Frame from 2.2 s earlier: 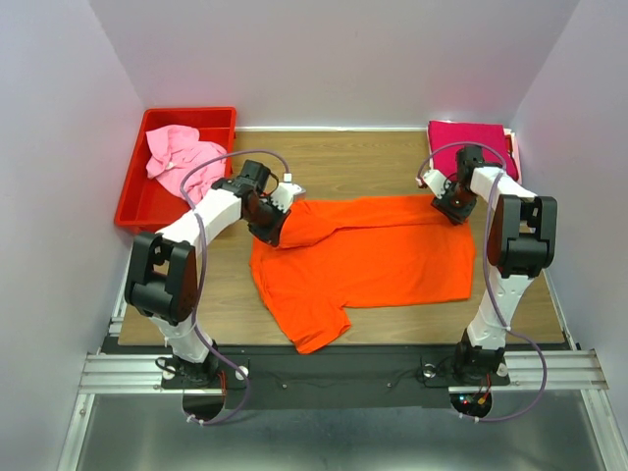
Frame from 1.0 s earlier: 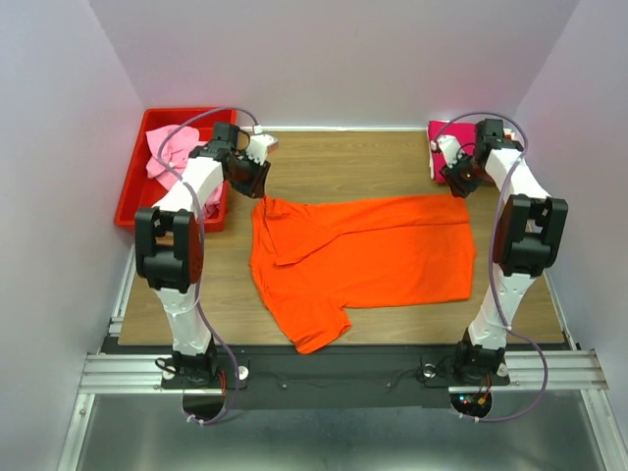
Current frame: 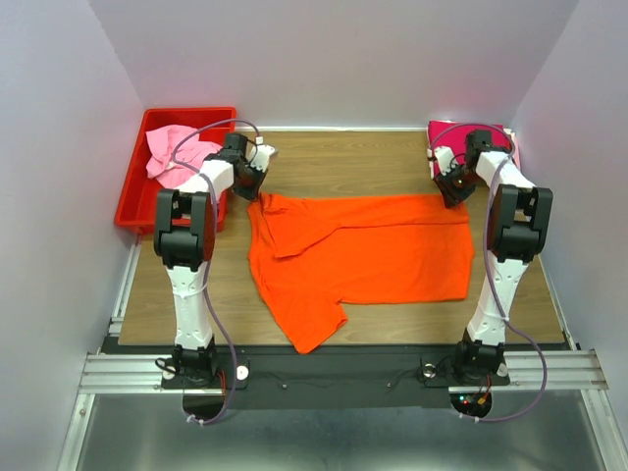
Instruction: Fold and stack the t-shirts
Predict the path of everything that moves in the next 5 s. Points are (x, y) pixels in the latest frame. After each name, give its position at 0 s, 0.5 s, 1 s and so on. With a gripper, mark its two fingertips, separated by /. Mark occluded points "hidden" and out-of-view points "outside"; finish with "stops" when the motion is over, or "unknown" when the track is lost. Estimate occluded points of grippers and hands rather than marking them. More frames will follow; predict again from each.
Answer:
robot's left gripper: (256, 199)/(256, 199) (251, 195)/(255, 197) (269, 191)/(277, 200) (291, 243)/(295, 263) (290, 230)/(292, 249) (287, 213)/(292, 231) (288, 217)/(292, 236) (294, 238)/(296, 257) (286, 227)/(289, 245) (264, 198)/(273, 212) (284, 213)/(288, 226)
robot's right gripper: (450, 207)/(456, 202) (446, 205)/(453, 199) (445, 190)/(454, 183) (437, 211)/(446, 206) (437, 211)/(446, 206) (437, 212)/(446, 207) (437, 215)/(447, 210) (437, 217)/(446, 212) (437, 217)/(446, 212) stops

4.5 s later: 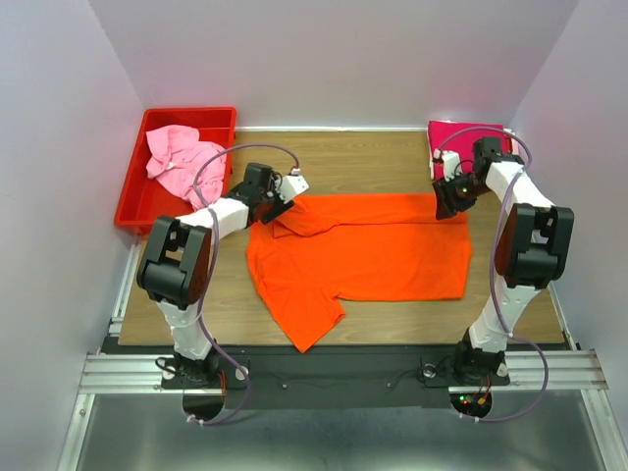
robot's left gripper: (264, 197)/(273, 212) (282, 213)/(285, 225) (297, 221)/(298, 239) (305, 216)/(305, 232) (301, 189)/(304, 202) (303, 207)/(303, 219) (306, 208)/(306, 220) (313, 221)/(313, 221) (322, 234)/(322, 234) (308, 224)/(311, 230) (292, 209)/(296, 215)
robot's right gripper: (437, 218)/(446, 213) (436, 222)/(445, 217) (435, 226)/(443, 221) (434, 228)/(443, 223) stops

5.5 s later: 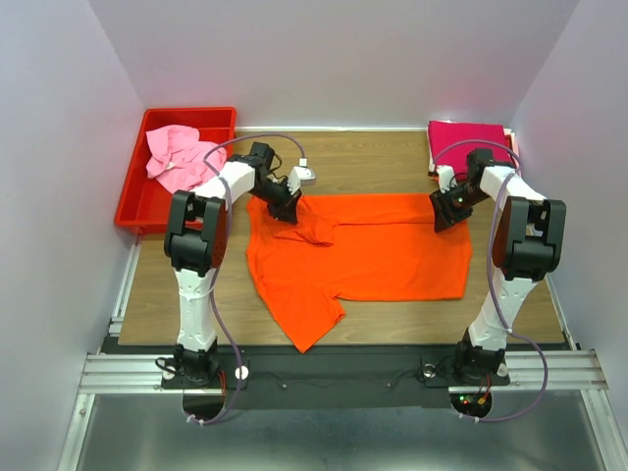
orange t-shirt: (352, 257) (352, 257) (352, 256) (350, 246) (349, 240) (348, 237) stops
robot's left gripper: (298, 223)/(298, 223) (285, 243)/(286, 251) (280, 223)/(282, 230) (277, 198)/(279, 200) (267, 189)/(274, 196) (262, 225)/(268, 233) stops
robot's right gripper: (436, 231)/(444, 226) (436, 232)/(445, 227) (437, 229)/(444, 225) (436, 217)/(442, 214) (449, 215)/(459, 208) (453, 270)/(466, 265) (452, 270)/(456, 270) (435, 237)/(440, 237) (450, 236)/(459, 236) (438, 254)/(445, 253) (438, 254)/(445, 252)

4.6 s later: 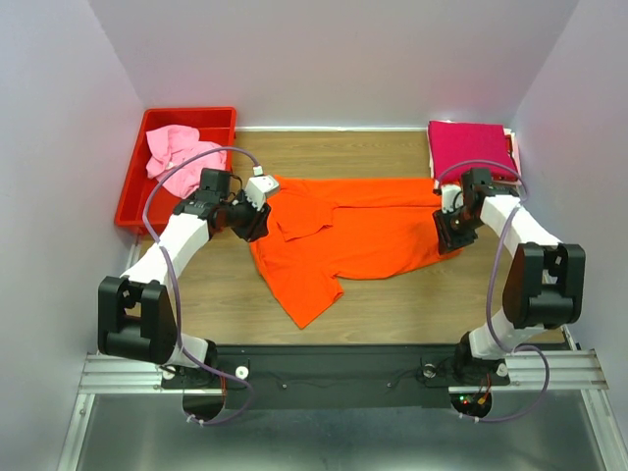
robot's left gripper: (261, 225)/(268, 233) (260, 226)/(267, 233) (260, 229)/(267, 236) (257, 242)/(262, 249) (262, 264)/(266, 274) (265, 267)/(266, 281) (250, 266)/(251, 282) (263, 272)/(262, 290) (265, 288)/(265, 290) (257, 291)/(257, 291) (258, 254)/(258, 254)
robot's right gripper: (440, 253)/(446, 251) (437, 254)/(444, 253) (440, 256)/(443, 255) (459, 248)/(459, 248) (476, 257)/(476, 257) (476, 261)/(476, 261) (475, 263)/(475, 263) (475, 263)/(475, 263) (475, 265)/(475, 265) (484, 268)/(484, 268) (477, 243)/(477, 243)

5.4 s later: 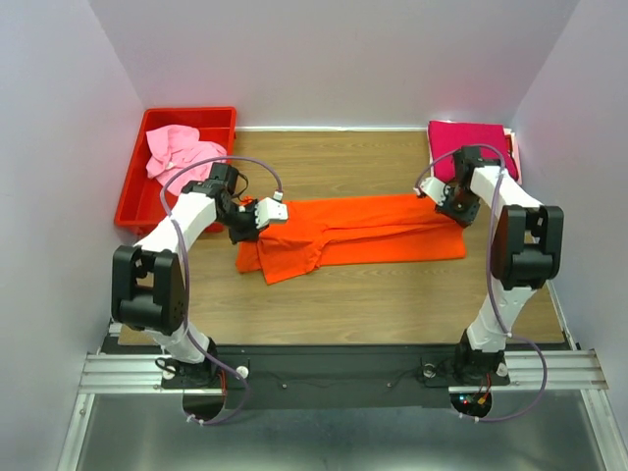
orange t-shirt: (349, 235) (348, 235) (348, 235) (351, 237) (359, 245) stops
robot's left gripper: (257, 239)/(258, 240) (245, 223)/(250, 234) (245, 247)/(251, 256) (248, 269)/(248, 269) (262, 261)/(265, 271) (292, 292)/(292, 303) (293, 285)/(293, 285) (296, 225)/(296, 225) (297, 220)/(297, 220) stops
robot's right gripper: (466, 227)/(468, 224) (466, 224)/(473, 216) (456, 247)/(464, 245) (465, 258)/(465, 258) (469, 251)/(480, 248) (468, 241)/(479, 238) (466, 238)/(476, 235) (429, 219)/(438, 214) (358, 221)/(363, 213) (331, 222)/(336, 215) (323, 226)/(327, 221)

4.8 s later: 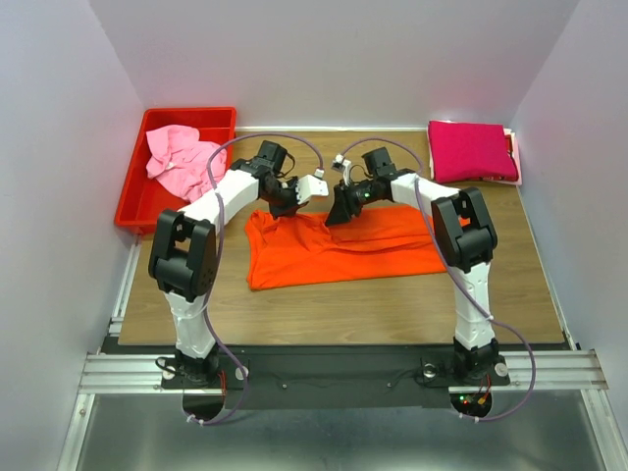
robot's left gripper: (295, 216)/(295, 216) (294, 216)/(294, 216) (294, 210)/(294, 210) (294, 206)/(294, 206) (291, 217)/(291, 217) (297, 242)/(297, 242) (301, 246)/(304, 250) (290, 243)/(294, 249) (284, 242)/(288, 245) (280, 235)/(283, 237) (281, 174)/(285, 177)
robot's right gripper: (325, 224)/(329, 220) (322, 224)/(326, 219) (320, 221)/(322, 219) (321, 219)/(321, 219) (323, 220)/(323, 220) (325, 225)/(325, 225) (327, 224)/(327, 224) (330, 220)/(333, 215) (386, 208)/(390, 205) (417, 232)/(420, 229) (398, 259)/(401, 255)

